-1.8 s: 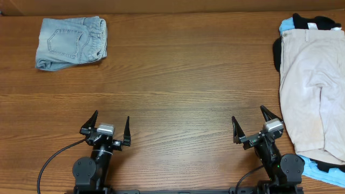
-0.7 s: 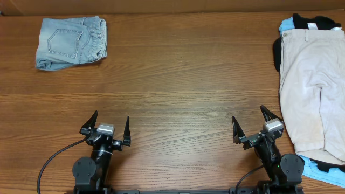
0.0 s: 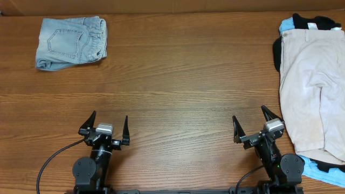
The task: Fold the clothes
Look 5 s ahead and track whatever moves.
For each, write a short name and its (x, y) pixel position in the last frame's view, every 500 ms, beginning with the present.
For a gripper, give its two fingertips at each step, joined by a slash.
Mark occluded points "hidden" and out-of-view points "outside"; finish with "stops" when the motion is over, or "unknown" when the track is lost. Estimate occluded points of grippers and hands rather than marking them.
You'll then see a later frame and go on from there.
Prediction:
robot's left gripper: (96, 112)/(126, 117) (94, 113)/(124, 116) (92, 110)/(122, 114) (79, 108)/(114, 112) (66, 108)/(105, 110) (81, 98)/(114, 103) (102, 93)/(128, 95) (107, 92)/(132, 94) stops
robot's right gripper: (234, 116)/(262, 106) (235, 115)/(263, 105) (243, 113)/(275, 101) (249, 114)/(283, 100) (256, 108)/(291, 97) (242, 77)/(270, 78) (229, 82)/(252, 86) (321, 67)/(339, 88) (334, 73)/outside (337, 85)/(344, 97) (337, 86)/(337, 86)

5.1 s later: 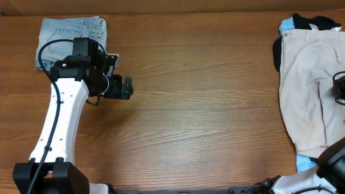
beige shorts: (316, 93) (296, 89) (255, 100) (230, 106) (230, 106) (229, 106) (212, 111) (186, 122) (170, 128) stops
robot's left gripper: (106, 90)/(132, 91) (94, 89)/(120, 87) (79, 92)/(105, 86) (81, 89)/(106, 83) (80, 87)/(106, 82) (75, 80)/(101, 75) (44, 71)/(72, 63) (31, 76)/(60, 65) (98, 51)/(124, 55) (152, 66)/(172, 76) (151, 73)/(171, 82)
robot's right gripper: (337, 81)/(337, 81) (234, 72)/(234, 72) (158, 122)/(168, 119) (218, 84)/(231, 88) (220, 86)/(232, 90) (212, 80)/(212, 80) (132, 103)/(133, 103) (125, 129)/(146, 118) (213, 89)/(238, 97) (232, 85)/(257, 95) (230, 109)/(254, 118)

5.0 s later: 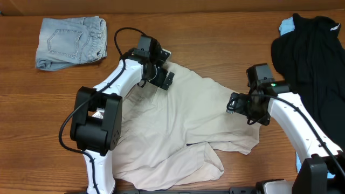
beige shorts: (170, 128) (167, 126) (163, 113) (163, 109) (163, 109) (163, 109) (163, 109) (163, 109) (168, 114) stops
robot's left gripper: (151, 73)/(171, 82) (141, 74)/(163, 79) (127, 71)/(150, 71) (119, 53)/(142, 50) (100, 46)/(128, 44) (96, 48)/(126, 45) (76, 44)/(112, 42) (77, 47)/(113, 45) (77, 47)/(113, 45) (82, 46)/(116, 44) (96, 43)/(126, 42)
robot's right gripper: (230, 109)/(254, 118) (229, 111)/(247, 118) (224, 83)/(239, 90) (226, 67)/(245, 76) (219, 76)/(243, 84) (190, 131)/(210, 131) (192, 136)/(208, 136) (203, 137)/(203, 137) (226, 173)/(236, 176) (197, 136)/(215, 140) (215, 85)/(235, 92)

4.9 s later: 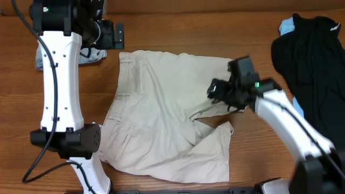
beige shorts: (169, 115) (169, 115) (169, 115) (169, 115) (169, 114) (168, 113) (167, 113) (166, 110) (164, 105) (163, 102) (162, 99)
robot's left gripper: (93, 43)/(124, 42) (121, 59)/(145, 59) (132, 74)/(155, 75) (135, 73)/(157, 74) (139, 51)/(161, 53) (132, 51)/(153, 51) (115, 55)/(138, 53) (121, 71)/(129, 70) (127, 63)/(128, 63) (128, 57)/(132, 56) (112, 42)/(134, 37)
robot's right gripper: (209, 91)/(229, 98) (220, 91)/(239, 96) (223, 90)/(241, 93) (223, 85)/(240, 88) (219, 63)/(236, 66) (219, 55)/(236, 58) (219, 59)/(242, 63) (219, 70)/(240, 74) (218, 68)/(239, 72) (222, 73)/(234, 76) (225, 91)/(227, 92)

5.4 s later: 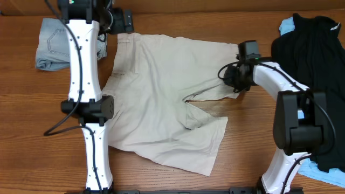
beige shorts: (162, 99) (173, 99) (185, 98) (196, 98) (196, 98) (196, 98) (196, 98) (196, 96) (199, 95) (202, 95) (202, 95)
robot's left gripper: (105, 31)/(132, 26) (83, 17)/(114, 12) (50, 10)/(89, 3) (70, 62)/(105, 55) (93, 91)/(120, 85) (96, 98)/(122, 92) (95, 97)/(121, 92) (95, 97)/(121, 92) (92, 97)/(120, 92) (88, 97)/(116, 91) (101, 120)/(123, 105)
robot's right gripper: (228, 82)/(231, 83) (254, 75)/(262, 81) (267, 48)/(285, 56) (252, 104)/(272, 114) (235, 130)/(251, 141) (235, 127)/(250, 138) (252, 115)/(266, 127) (255, 118)/(256, 119) (268, 104)/(269, 105) (268, 84)/(287, 100) (260, 121)/(277, 141)

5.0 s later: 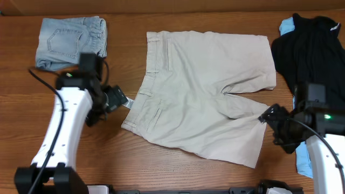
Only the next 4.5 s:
beige shorts: (202, 95) (202, 95) (202, 95) (203, 95) (205, 93) (205, 92) (205, 89) (202, 76) (201, 77) (204, 81)
robot's left gripper: (101, 120)/(123, 105) (124, 133)/(143, 118) (129, 129)/(138, 122) (134, 121)/(134, 121) (135, 113)/(135, 113) (135, 114)/(135, 114) (131, 117)/(131, 117) (122, 91)/(122, 91) (119, 90)/(119, 90) (118, 98)/(118, 97)
robot's right gripper: (260, 121)/(277, 141) (251, 136)/(265, 155) (250, 134)/(263, 151) (247, 144)/(258, 160) (239, 158)/(250, 173) (235, 156)/(244, 169) (238, 161)/(238, 161) (260, 108)/(260, 108) (282, 99)/(282, 99) (284, 97)/(284, 97)

